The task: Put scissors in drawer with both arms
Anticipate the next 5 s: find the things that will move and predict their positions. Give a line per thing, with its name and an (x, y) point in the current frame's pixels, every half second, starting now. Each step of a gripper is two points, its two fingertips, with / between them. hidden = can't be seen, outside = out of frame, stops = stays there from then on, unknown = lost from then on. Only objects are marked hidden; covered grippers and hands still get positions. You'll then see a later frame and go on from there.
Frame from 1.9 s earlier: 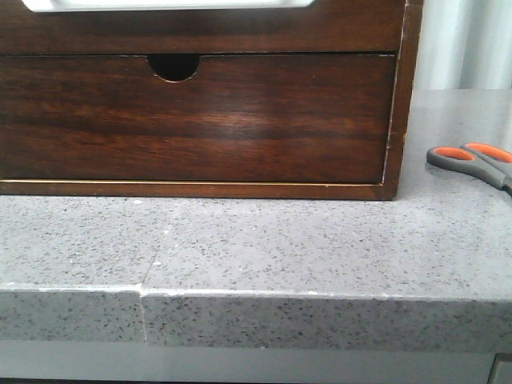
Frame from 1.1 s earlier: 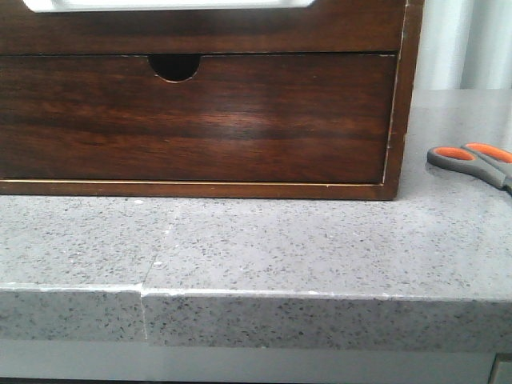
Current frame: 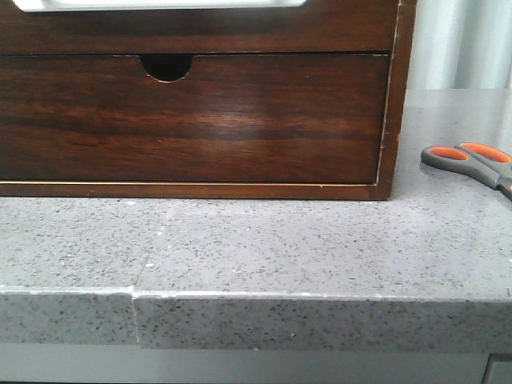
grey and orange scissors: (485, 168) (493, 168) (490, 168) (493, 168) (489, 168) (484, 168) (480, 168) (498, 168) (502, 168) (498, 168) (494, 168)
wooden drawer with white handle: (184, 16) (184, 16) (184, 16) (187, 14) (189, 14) (190, 11) (188, 13) (217, 24) (222, 28) (216, 28) (214, 28)
left gripper: outside outside (70, 16)/(24, 2) (92, 5)/(80, 0) (48, 2)/(38, 0) outside outside outside outside outside outside
right gripper: outside outside outside outside outside outside outside outside outside (493, 178)/(510, 176) (477, 182)/(510, 182)

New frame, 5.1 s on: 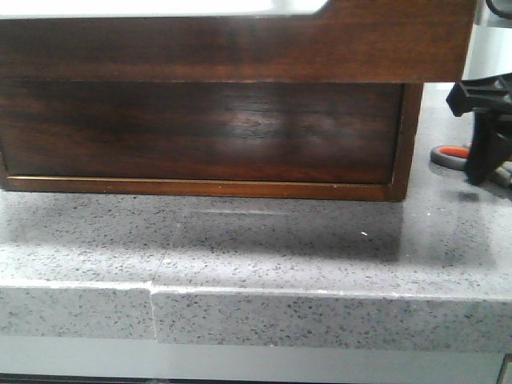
grey and orange scissors: (493, 168) (486, 165) (502, 16) hidden hidden hidden hidden hidden hidden hidden hidden
right gripper: (473, 183)/(510, 183) (491, 185)/(510, 182) outside outside outside outside outside outside outside outside outside

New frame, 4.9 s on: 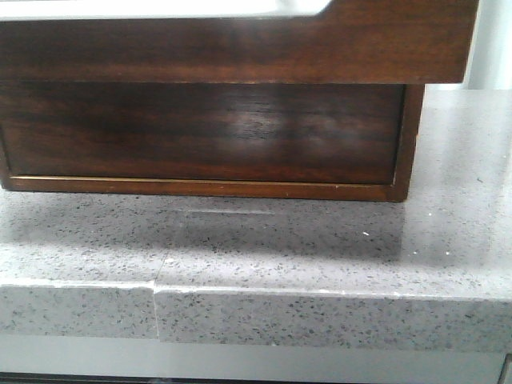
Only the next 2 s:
wooden drawer with white handle: (216, 29) (216, 29) (209, 29) (202, 30) (195, 30)

